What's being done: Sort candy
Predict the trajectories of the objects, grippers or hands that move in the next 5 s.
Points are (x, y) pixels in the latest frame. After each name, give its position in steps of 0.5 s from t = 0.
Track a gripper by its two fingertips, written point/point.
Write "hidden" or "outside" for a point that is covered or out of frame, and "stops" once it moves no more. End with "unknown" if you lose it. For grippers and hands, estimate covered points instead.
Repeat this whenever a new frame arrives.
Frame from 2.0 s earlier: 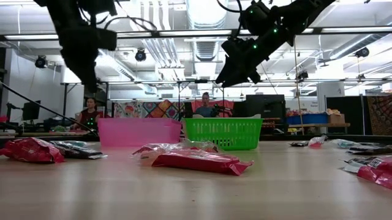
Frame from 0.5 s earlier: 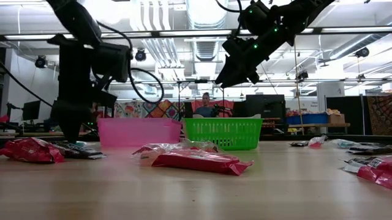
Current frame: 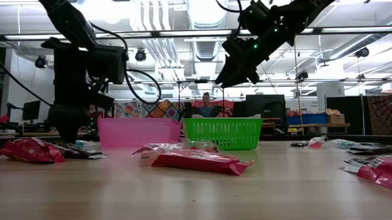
teal ring pop in clear wrapper: (80, 145) (78, 134) (94, 108) (129, 82) (138, 98) hidden hidden hidden hidden hidden hidden
robot's left gripper: (68, 143)/(68, 148) (67, 140)/(67, 140) (86, 112)/(86, 112) (138, 74)/(138, 74) (137, 105)/(137, 105) (137, 112)/(137, 112) (136, 108)/(140, 109) (153, 78)/(156, 77) (160, 55)/(161, 52) stops
robot's right gripper: (217, 82)/(222, 86) (216, 82)/(221, 85) (216, 82)/(221, 85) (216, 82)/(221, 85) (216, 82)/(221, 85) (216, 82)/(221, 85) (225, 83)/(230, 87) (266, 92)/(273, 98) (332, 110)/(338, 110) (341, 144)/(351, 141) (343, 148)/(346, 147)

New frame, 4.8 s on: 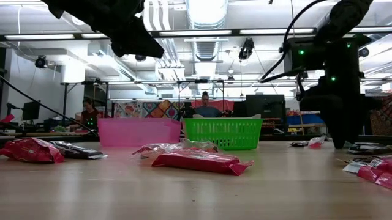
teal ring pop in clear wrapper: (342, 144) (333, 131) (297, 95) (255, 54) (220, 23) (216, 33) (206, 37) (177, 56) (143, 90) hidden hidden
robot's left gripper: (161, 55)/(162, 52) (163, 54)/(164, 51) (183, 39)/(183, 31) (206, 29)/(202, 15) (209, 30)/(207, 19) (207, 29)/(207, 29) (199, 28)/(199, 28) (166, 55)/(166, 54) (134, 90)/(134, 90) (130, 106)/(134, 106) (151, 77)/(154, 74)
robot's right gripper: (341, 149)/(349, 147) (338, 134)/(338, 134) (270, 63)/(270, 63) (234, 29)/(234, 30) (224, 24)/(224, 24) (217, 34)/(215, 37) (220, 29)/(212, 43) (219, 30)/(215, 44) (220, 36)/(219, 49) (223, 41)/(224, 56) (249, 65)/(254, 83)

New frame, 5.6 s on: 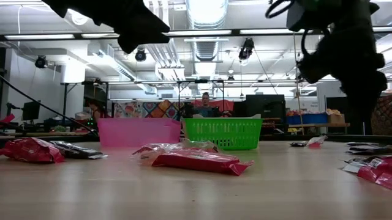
black candy packet: (370, 150) (370, 150) (370, 150) (338, 124) (301, 94) (264, 63) (246, 50) (230, 40) (218, 61) (211, 90) (210, 111)
robot's left gripper: (167, 39)/(168, 31) (169, 35)/(170, 26) (169, 35)/(170, 27) (168, 38)/(169, 29) (168, 36)/(168, 27) (189, 26)/(189, 15) (211, 23)/(214, 11) (218, 30)/(222, 22) (219, 34)/(219, 34) (204, 84)/(204, 83) (208, 101)/(209, 100)
robot's right gripper: (363, 113)/(368, 119) (376, 128)/(355, 128) (387, 157)/(364, 152) (375, 158)/(366, 157) (351, 136)/(351, 136) (267, 69)/(267, 69) (229, 26)/(229, 26) (223, 30)/(223, 30) (224, 32)/(225, 32) (231, 48)/(236, 51) (231, 49)/(236, 52)

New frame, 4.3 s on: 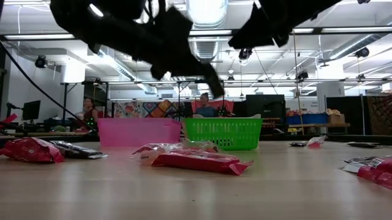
black candy packet: (212, 81) (210, 102) (210, 118) (222, 141) stops
robot's left gripper: (208, 75)/(209, 75) (202, 90)/(203, 89) (211, 107)/(213, 106) (207, 107)/(216, 104) (219, 98)/(228, 93) (184, 89)/(187, 86) (106, 113)/(97, 112) (50, 113)/(27, 110) (47, 110)/(26, 109) (43, 124)/(23, 126) (50, 131)/(31, 134)
robot's right gripper: (231, 45)/(235, 47) (231, 48)/(236, 51) (231, 51)/(236, 54) (232, 52)/(237, 54) (232, 54)/(237, 56) (235, 61)/(239, 64) (235, 62)/(239, 65) stops

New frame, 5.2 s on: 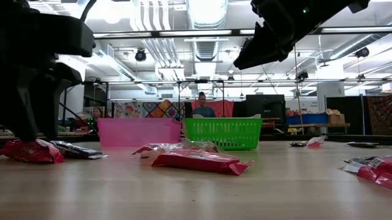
red candy packet: (34, 150) (34, 151) (34, 151) (35, 152) (42, 150) (42, 150) (41, 151) (62, 130) (114, 75) (141, 26) (146, 16)
robot's left gripper: (49, 136)/(31, 139) (53, 134)/(36, 138) (53, 146)/(35, 152) (52, 148)/(44, 151) (97, 111)/(97, 111) (92, 100)/(91, 100) (62, 138)/(48, 142) (54, 151)/(49, 152) (114, 87)/(114, 87) outside (153, 3)/(153, 3)
robot's right gripper: (236, 66)/(240, 68) (237, 67)/(240, 69) (237, 67)/(240, 70) (237, 67)/(240, 70) (239, 66)/(240, 69) (247, 58)/(246, 63) (246, 57)/(246, 63) (246, 57)/(246, 63) (238, 44)/(237, 49) outside/(226, 4) (206, 1)/(203, 11)

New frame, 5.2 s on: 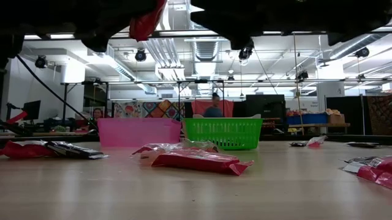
red candy packet: (149, 15) (156, 19) (179, 45) (202, 71) (220, 103) (223, 129) (223, 136) stops
robot's left gripper: (154, 4)/(154, 4) (159, 11)/(159, 11) (159, 18)/(160, 16) (148, 22)/(154, 12) (163, 30)/(168, 26) (160, 51)/(163, 48) (145, 74)/(147, 72) (121, 94)/(119, 91) (87, 124)/(73, 124) (74, 153)/(56, 159) (69, 150)/(65, 152)
robot's right gripper: (193, 3)/(192, 17) outside/(168, 2) (166, 2)/(166, 2) (185, 32)/(185, 32) (223, 97)/(223, 97) (221, 116)/(223, 116) (221, 98)/(229, 101) (226, 81)/(231, 87) (233, 75)/(236, 85) (236, 71)/(238, 82) (233, 73)/(234, 84)

